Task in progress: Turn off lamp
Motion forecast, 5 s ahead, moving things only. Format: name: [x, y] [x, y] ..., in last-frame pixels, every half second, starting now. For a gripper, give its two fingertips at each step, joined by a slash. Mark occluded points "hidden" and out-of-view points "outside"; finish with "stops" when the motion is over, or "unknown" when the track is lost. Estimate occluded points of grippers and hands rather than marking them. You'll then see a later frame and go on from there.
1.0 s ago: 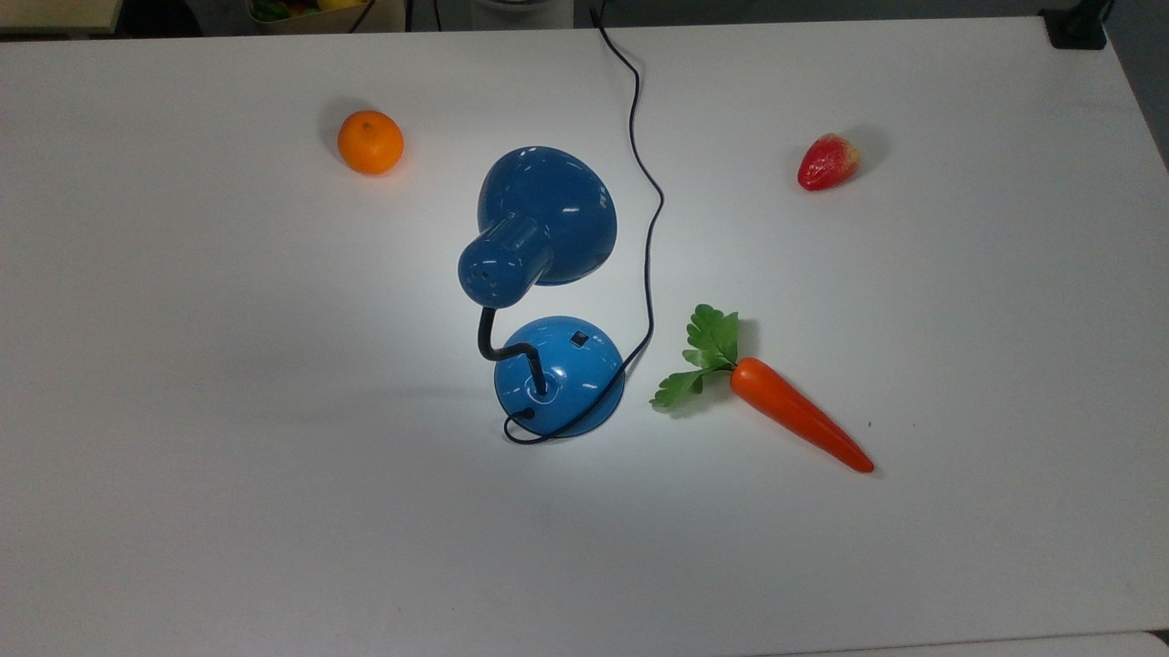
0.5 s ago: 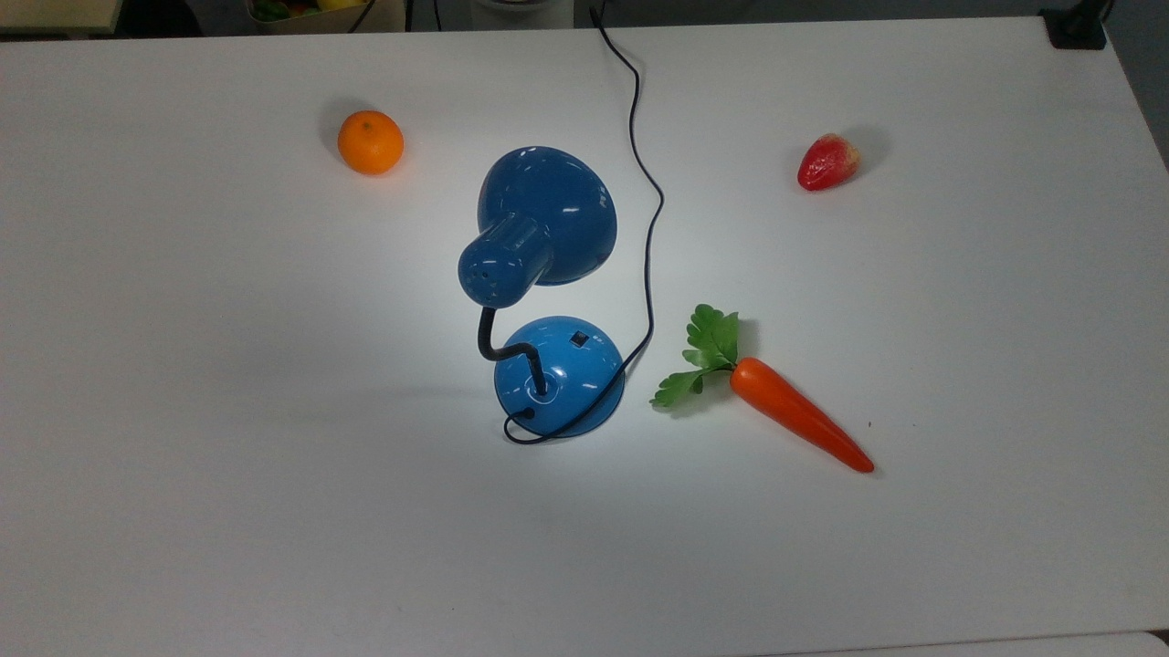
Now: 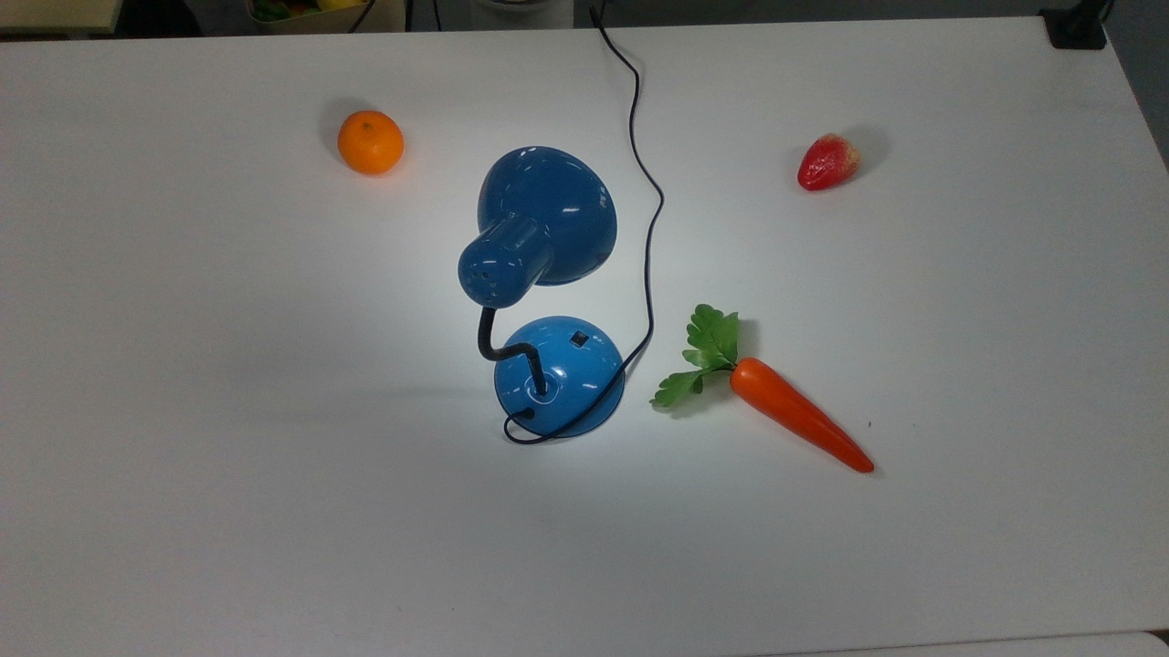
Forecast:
black robot gripper: outside outside outside outside [292, 26]/[298, 26] [330, 76]/[337, 76] [373, 119]/[380, 119] [415, 170]/[422, 170] [457, 216]/[464, 216] [493, 251]/[501, 251] [513, 277]/[521, 277]

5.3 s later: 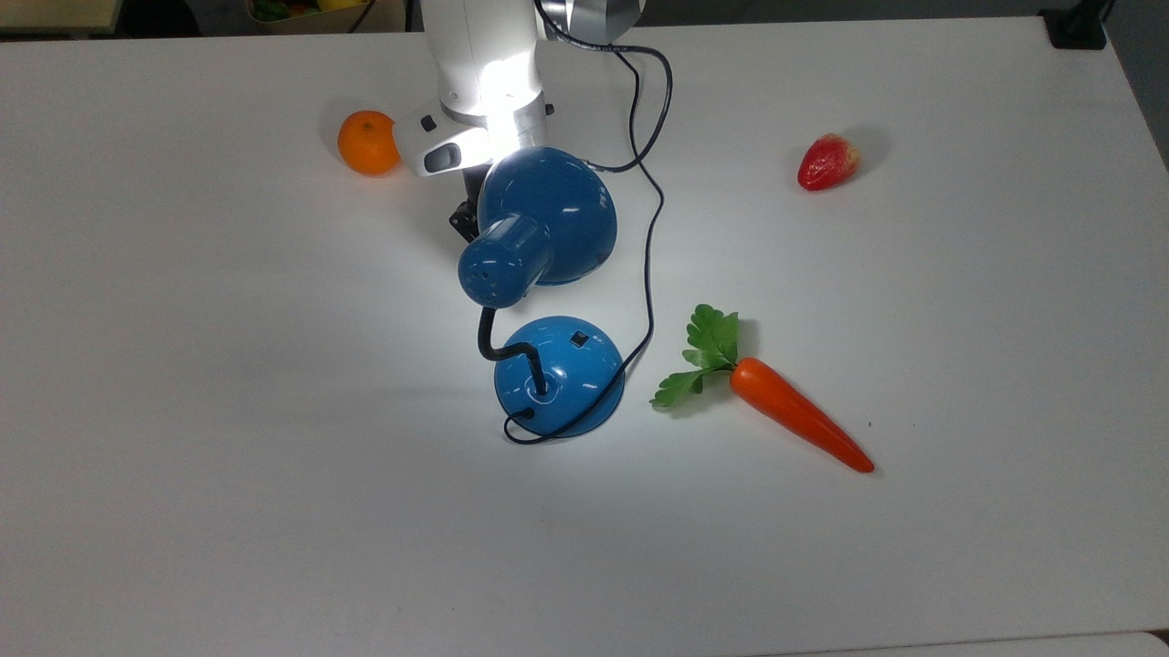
black robot gripper: [517, 287]/[524, 287] [532, 308]/[539, 310] [577, 308]/[584, 310] [577, 336]/[584, 338] [577, 347]/[584, 349] [583, 350]/[591, 352] [592, 350]/[599, 352] [590, 343]/[597, 345] [575, 284]/[584, 286] [523, 188]/[554, 192] [430, 91]/[505, 96]

